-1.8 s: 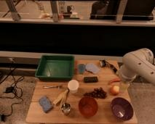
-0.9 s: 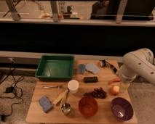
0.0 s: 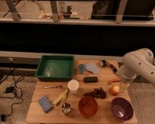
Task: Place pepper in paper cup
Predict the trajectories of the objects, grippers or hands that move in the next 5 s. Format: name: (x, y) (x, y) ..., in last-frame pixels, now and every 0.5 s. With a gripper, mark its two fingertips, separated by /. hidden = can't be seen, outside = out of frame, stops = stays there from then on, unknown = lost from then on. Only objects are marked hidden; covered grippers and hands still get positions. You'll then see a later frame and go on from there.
robot's right gripper: (122, 91)/(117, 73) (122, 91)/(117, 73) (122, 91)/(117, 73) (122, 91)/(117, 73) (122, 91)/(117, 73) (122, 91)/(117, 73) (121, 90)/(117, 73) (119, 86)/(115, 69) (115, 85)/(111, 68) (112, 81)/(109, 65) (111, 80)/(109, 66)

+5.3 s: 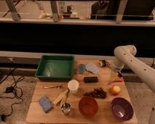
robot's right gripper: (112, 79)/(111, 66) (112, 79)/(111, 66) (112, 79)/(111, 66) (112, 79)/(111, 66) (111, 79)/(111, 67) (112, 80)/(110, 68) (115, 80)/(112, 68) (117, 80)/(113, 69) (119, 81)/(115, 69) (119, 83)/(115, 71) (119, 83)/(115, 71)

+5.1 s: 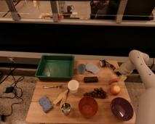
red chili pepper: (116, 81) (116, 81) (116, 81) (116, 81) (116, 81) (116, 81) (115, 82) (115, 83) (116, 84) (117, 84) (117, 85)
robot's right gripper: (119, 83)/(115, 71) (118, 84)/(114, 71) (118, 85)/(114, 72) (117, 85)/(114, 73) (118, 86)/(114, 74) (118, 86)/(115, 77) (118, 85)/(116, 78) (118, 85)/(116, 78) (118, 82)/(117, 81) (120, 84)/(120, 84) (120, 85)/(120, 84)

